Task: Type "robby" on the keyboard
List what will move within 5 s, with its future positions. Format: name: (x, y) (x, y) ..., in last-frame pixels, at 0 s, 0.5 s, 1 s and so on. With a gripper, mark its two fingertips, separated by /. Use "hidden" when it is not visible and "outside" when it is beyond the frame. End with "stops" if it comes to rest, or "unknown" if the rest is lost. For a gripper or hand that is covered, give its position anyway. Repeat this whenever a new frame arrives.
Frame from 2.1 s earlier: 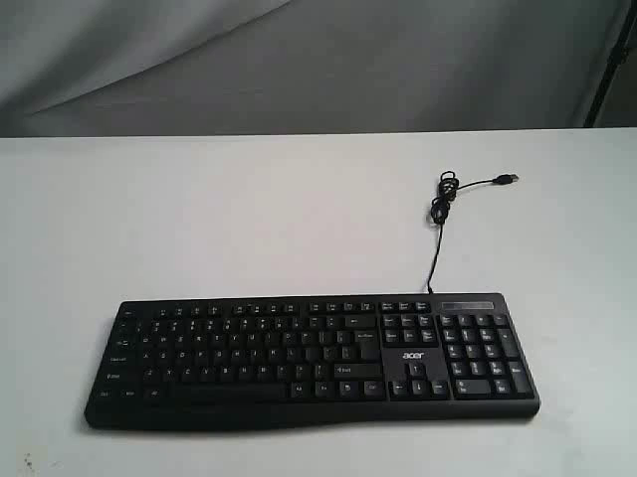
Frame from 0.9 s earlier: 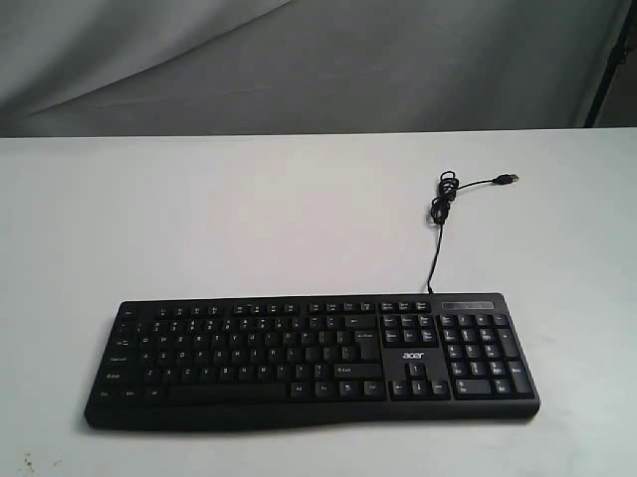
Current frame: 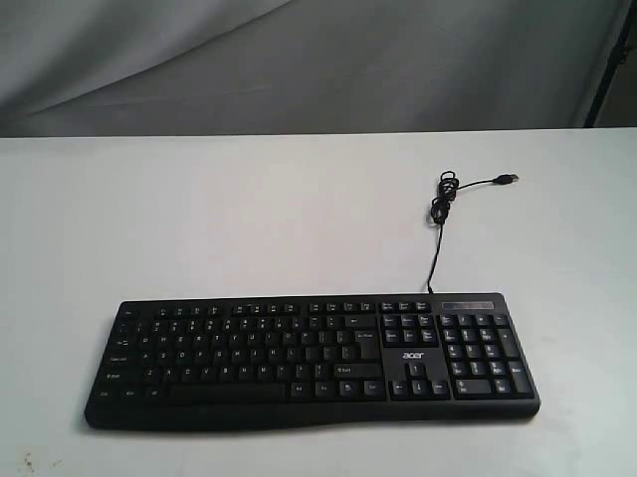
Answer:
robot's right gripper: outside outside (372, 92)/(372, 92) (244, 287)/(244, 287) (205, 276)/(205, 276) (178, 328)/(178, 328) (196, 328)/(196, 328) (191, 328)/(191, 328) stops

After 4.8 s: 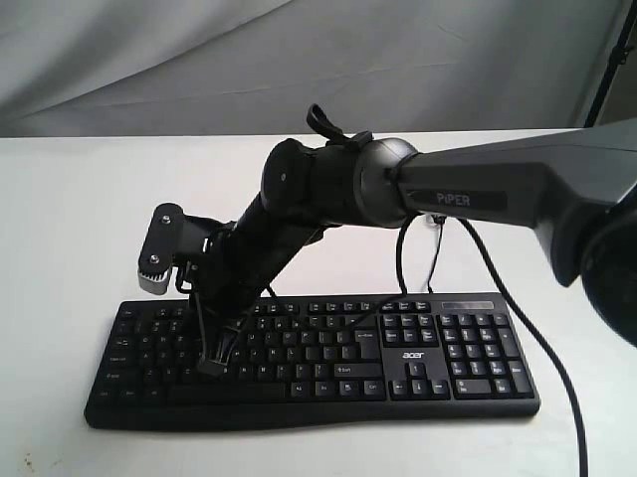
robot's right gripper: (189, 331)/(189, 331) (189, 331)/(189, 331) (190, 332)/(190, 332) (190, 332)/(190, 332) (190, 332)/(190, 332) (190, 332)/(190, 332) (190, 334)/(190, 334) (191, 340)/(191, 340) (187, 332)/(187, 332) (229, 320)/(229, 320) (263, 315)/(263, 315)

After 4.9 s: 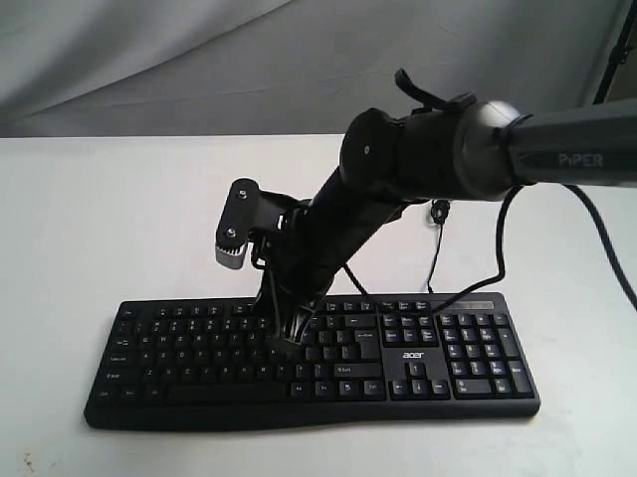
robot's right gripper: (260, 311)/(260, 311) (277, 325)/(277, 325) (280, 323)/(280, 323) (282, 329)/(282, 329) (282, 329)/(282, 329) (279, 331)/(279, 331) (281, 336)/(281, 336) (250, 333)/(250, 333) (210, 360)/(210, 360) stops

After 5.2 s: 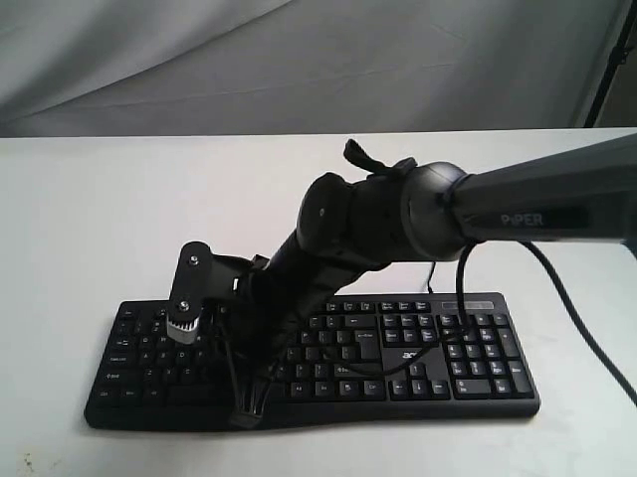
robot's right gripper: (213, 372)/(213, 372) (213, 370)/(213, 370) (214, 369)/(214, 369) (214, 368)/(214, 368) (215, 371)/(215, 371) (211, 355)/(211, 355) (215, 366)/(215, 366) (215, 369)/(215, 369) (212, 358)/(212, 358) (221, 324)/(221, 324) (225, 326)/(225, 326)

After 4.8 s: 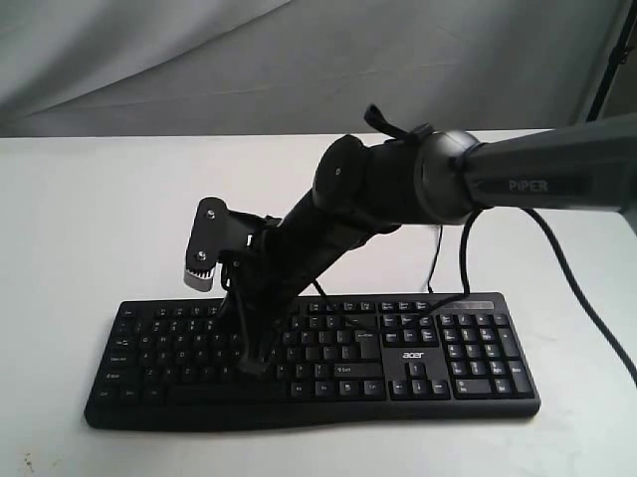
robot's right gripper: (222, 325)/(222, 325) (224, 328)/(224, 328) (221, 329)/(221, 329) (226, 334)/(226, 334) (227, 335)/(227, 335) (228, 338)/(228, 338) (223, 318)/(223, 318) (181, 124)/(181, 124) outside outside outside

